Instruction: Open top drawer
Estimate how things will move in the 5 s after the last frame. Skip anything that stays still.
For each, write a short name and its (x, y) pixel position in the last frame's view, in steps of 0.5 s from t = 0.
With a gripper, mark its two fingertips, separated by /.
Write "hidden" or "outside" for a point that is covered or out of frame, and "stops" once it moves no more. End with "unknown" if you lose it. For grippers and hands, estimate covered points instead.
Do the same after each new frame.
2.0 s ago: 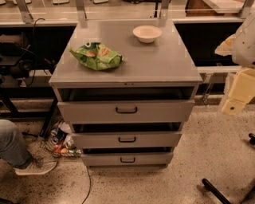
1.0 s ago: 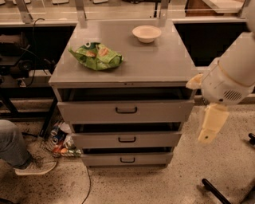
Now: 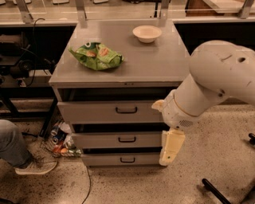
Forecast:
robot gripper with yellow fingers: (152, 106)/(164, 164) (158, 105)/(165, 160) (164, 103)/(166, 156) (166, 101)/(166, 152) (160, 98)/(162, 147) (155, 95)/(158, 142) (152, 90)/(156, 135) (149, 90)/(152, 132) (146, 92)/(149, 128) (145, 96)/(147, 124) (147, 99)/(147, 120)

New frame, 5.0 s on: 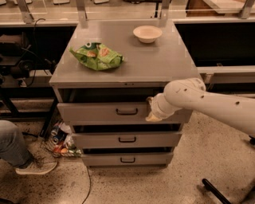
grey drawer with black handle: (126, 103) (126, 104) (127, 105) (127, 107) (127, 108) (127, 108) (127, 110) (127, 111) stops
robot gripper with yellow fingers: (147, 99)/(147, 120) (148, 101)/(148, 118) (149, 103)/(149, 119) (150, 105)/(150, 121) (150, 106)/(151, 123) (150, 108)/(151, 124) (151, 110)/(151, 126) (151, 112)/(152, 128) stops

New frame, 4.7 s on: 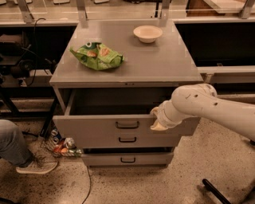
grey drawer with black handle: (127, 112) (127, 112) (127, 112) (127, 113) (127, 113) (127, 113) (127, 113) (127, 114) (127, 118) (127, 124) (127, 127)
robot gripper with yellow fingers: (151, 113)/(152, 128) (151, 113)/(152, 129) (151, 114)/(152, 129) (152, 112)/(156, 141) (154, 106)/(158, 147) (155, 104)/(160, 149) (157, 109)/(162, 151) (159, 116)/(164, 148) (162, 122)/(164, 147) (164, 130)/(165, 149) (166, 135)/(166, 152)

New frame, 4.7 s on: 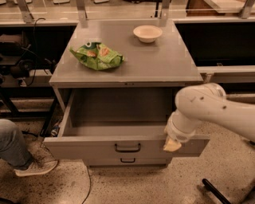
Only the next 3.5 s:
grey drawer with black handle: (127, 126) (127, 128) (127, 131) (127, 132) stops
robot gripper with yellow fingers: (165, 132)/(166, 149) (166, 136)/(166, 154) (167, 140)/(167, 158) (168, 143)/(168, 162) (168, 144)/(168, 163) (169, 143)/(169, 166) (178, 127)/(182, 177) (199, 106)/(205, 169)

